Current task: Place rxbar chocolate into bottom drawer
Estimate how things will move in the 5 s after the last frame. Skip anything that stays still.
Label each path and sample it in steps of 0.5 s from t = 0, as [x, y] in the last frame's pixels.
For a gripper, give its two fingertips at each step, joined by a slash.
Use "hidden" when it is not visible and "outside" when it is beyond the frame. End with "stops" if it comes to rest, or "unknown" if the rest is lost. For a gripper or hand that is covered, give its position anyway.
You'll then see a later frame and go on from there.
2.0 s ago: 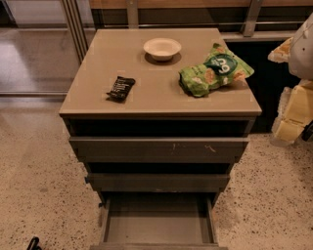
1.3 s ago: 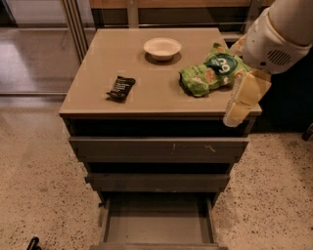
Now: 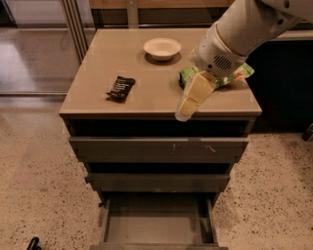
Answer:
robot gripper with yellow fingers: [181, 118]/[189, 56] [143, 109]/[155, 50] [113, 107]/[130, 51] [99, 115]/[112, 60] [95, 119]/[108, 66] [104, 115]/[115, 64] [111, 112]/[121, 63] [116, 113]/[126, 66] [117, 113]/[127, 68] [115, 111]/[124, 68] [113, 109]/[122, 69]

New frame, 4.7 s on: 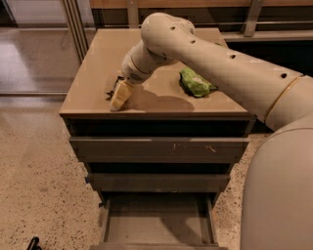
black rxbar chocolate bar: [121, 88] [121, 88] [121, 89] [121, 90] [120, 91] [118, 88] [114, 79] [98, 77] [89, 75] [87, 75] [89, 70]
robot gripper with yellow fingers: [113, 109]/[122, 69] [113, 109]/[122, 70] [113, 106]/[118, 77] [112, 104]/[114, 86] [111, 103]/[113, 89] [110, 97]/[111, 87] [109, 82]/[109, 78] [94, 74]/[93, 71] [87, 63]/[86, 59] [84, 62]/[84, 57] [84, 55]/[84, 50]

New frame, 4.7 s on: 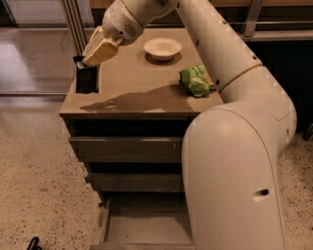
black rxbar chocolate bar: [87, 75] [90, 67] [84, 68] [82, 74] [93, 81] [110, 88] [134, 104] [153, 118] [161, 127] [165, 137] [173, 159]
robot gripper with yellow fingers: [84, 62]/[83, 57] [84, 52]/[85, 47] [79, 51]/[80, 46] [78, 56]/[79, 51] [90, 64]/[92, 59] [107, 75]/[109, 70] [133, 97]/[134, 92] [155, 112]/[157, 108] [163, 122]/[164, 118] [166, 132]/[168, 128] [174, 156]/[176, 152]

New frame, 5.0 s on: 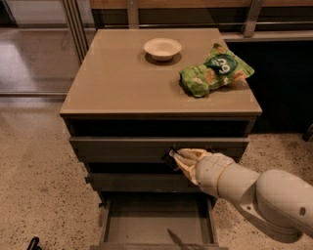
black rxbar chocolate bar: [173, 159] [177, 183] [179, 192] [180, 194] [182, 195] [181, 203] [180, 209] [180, 215] [182, 217] [182, 219] [182, 221]
robot gripper with yellow fingers: [174, 156]/[176, 152] [175, 179]/[177, 176] [176, 187]/[179, 185] [177, 189]/[180, 187] [179, 190]/[181, 188] [180, 199]/[182, 197] [180, 206]/[182, 204] [179, 210]/[180, 208] [177, 212]/[179, 210] [178, 214]/[180, 212] [179, 216]/[181, 214]

